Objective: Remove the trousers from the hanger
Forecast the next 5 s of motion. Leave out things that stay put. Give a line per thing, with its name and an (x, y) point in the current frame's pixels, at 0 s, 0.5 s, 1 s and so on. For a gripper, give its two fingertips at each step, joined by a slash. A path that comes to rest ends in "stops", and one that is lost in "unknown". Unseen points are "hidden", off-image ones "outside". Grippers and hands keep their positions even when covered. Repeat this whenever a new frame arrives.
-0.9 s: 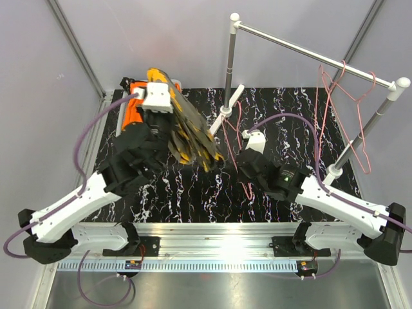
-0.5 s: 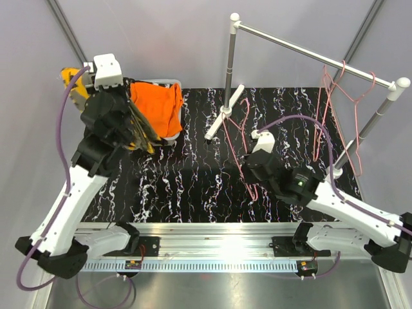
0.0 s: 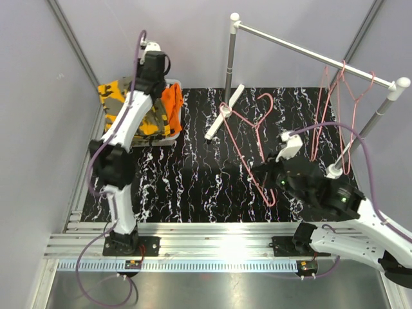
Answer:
orange camouflage trousers: (134, 110) (138, 110) (140, 111) stops
pink wire hanger: (251, 147) (256, 143) (266, 138) (266, 135) (270, 131) (280, 120) (297, 101) stops
pink wire hanger: (349, 121) (346, 120) (342, 120) (339, 120) (339, 120) (340, 119) (341, 118) (343, 118) (344, 118) stops
robot's left gripper: (137, 80)/(137, 80) (155, 84)/(155, 84) (159, 83)/(178, 83) (138, 78)/(159, 70) (148, 116)/(163, 105) (147, 112)/(162, 100) (122, 120)/(143, 109) (109, 145)/(133, 140) (102, 156)/(127, 150) (97, 165)/(125, 163) (94, 178)/(122, 176)
robot's right gripper: (254, 169)/(254, 169) (258, 164)/(258, 164) (266, 159)/(266, 159) (265, 155)/(265, 155) (266, 150)/(266, 150) (280, 141)/(280, 141) (290, 117)/(290, 117) (289, 112)/(292, 114) (279, 107)/(304, 116) (296, 148)/(324, 147) (306, 174)/(335, 172)

